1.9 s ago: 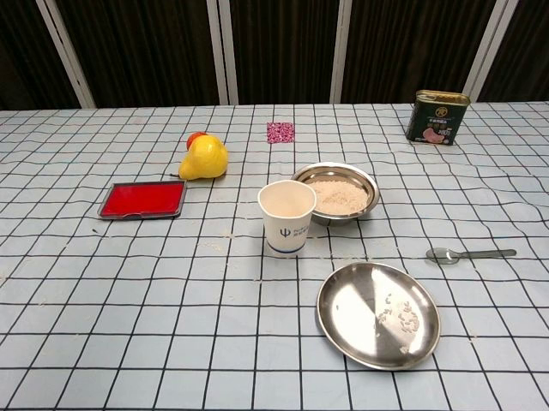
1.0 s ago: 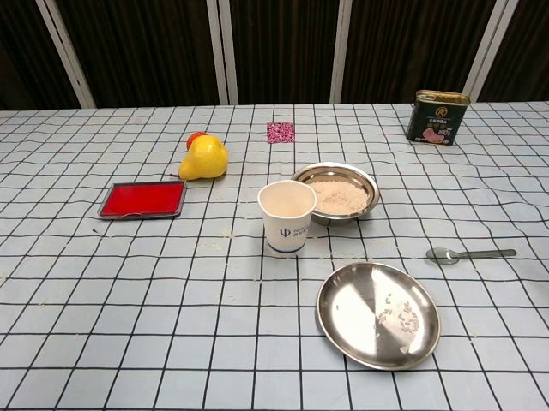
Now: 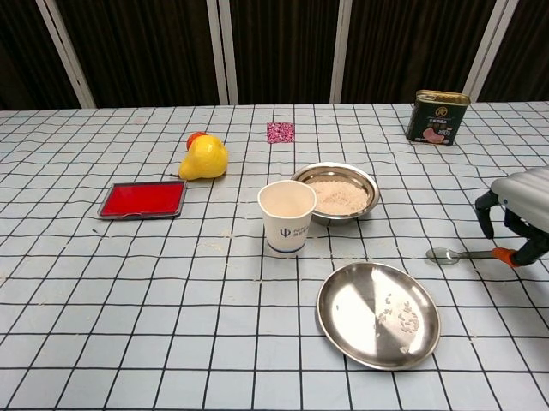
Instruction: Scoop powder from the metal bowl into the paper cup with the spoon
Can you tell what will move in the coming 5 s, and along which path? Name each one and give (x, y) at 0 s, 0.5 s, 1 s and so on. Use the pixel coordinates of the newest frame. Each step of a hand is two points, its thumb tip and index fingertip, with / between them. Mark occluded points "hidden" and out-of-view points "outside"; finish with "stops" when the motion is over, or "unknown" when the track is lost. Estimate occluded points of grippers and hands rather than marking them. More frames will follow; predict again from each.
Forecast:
clear plastic spoon: (468, 255) (468, 255) (468, 255) (468, 255) (468, 255) (469, 257) (470, 240) (467, 194) (422, 170) (381, 169) (362, 163)
right robot hand: (494, 252)/(490, 237) (507, 254)/(500, 239) (503, 248)/(496, 236) (504, 256)/(498, 245) (504, 260)/(499, 250) (504, 261)/(500, 252) (506, 244)/(502, 235) (505, 196)/(501, 188) (459, 169)/(456, 160) (415, 162)/(413, 152) (392, 152)/(388, 143)

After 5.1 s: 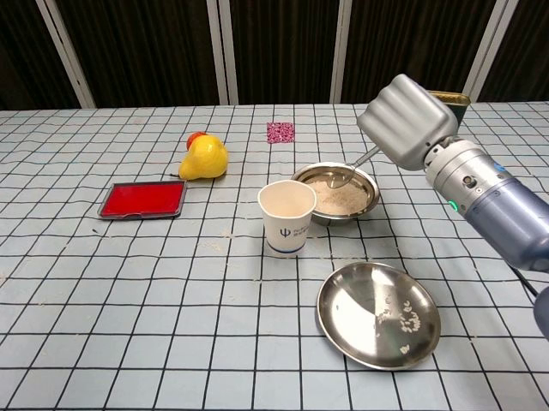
clear plastic spoon: (359, 162) (359, 172) (361, 165) (358, 179) (355, 186) (360, 188) (358, 185) (361, 188) (362, 188) (363, 182) (354, 169)
right robot hand: (389, 150)/(383, 141) (387, 158)/(382, 150) (387, 152)/(382, 144) (384, 165)/(379, 158) (381, 177)/(376, 169) (384, 184)/(380, 175) (388, 180)/(384, 172) (395, 189)/(393, 181) (396, 189)/(395, 181) (399, 182)/(398, 173) (394, 169)/(392, 160)

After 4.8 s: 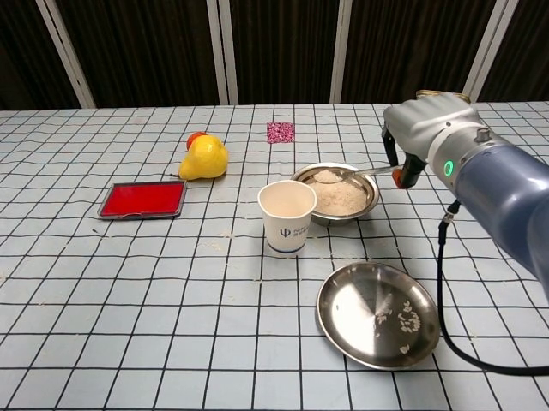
clear plastic spoon: (357, 172) (351, 164) (350, 184) (340, 193) (329, 185) (321, 187) (309, 184) (308, 182) (310, 174) (313, 174) (316, 178)
right robot hand: (395, 173)/(394, 164) (391, 164)/(389, 154) (390, 182)/(389, 173) (382, 193)/(379, 183) (370, 179)/(366, 170) (359, 178)/(354, 168) (346, 170)/(339, 160) (344, 164)/(337, 156) (347, 156)/(339, 148) (350, 155)/(343, 146) (353, 158)/(346, 150)

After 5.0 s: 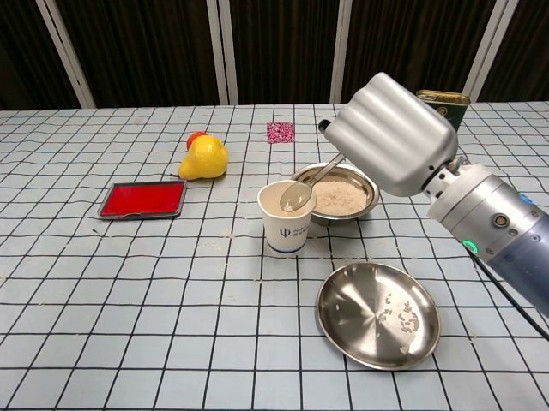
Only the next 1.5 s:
clear plastic spoon: (316, 178) (312, 150) (373, 179) (395, 284)
right robot hand: (353, 158)/(346, 150) (352, 133)/(345, 123) (416, 168)/(410, 159) (436, 272)/(429, 262)

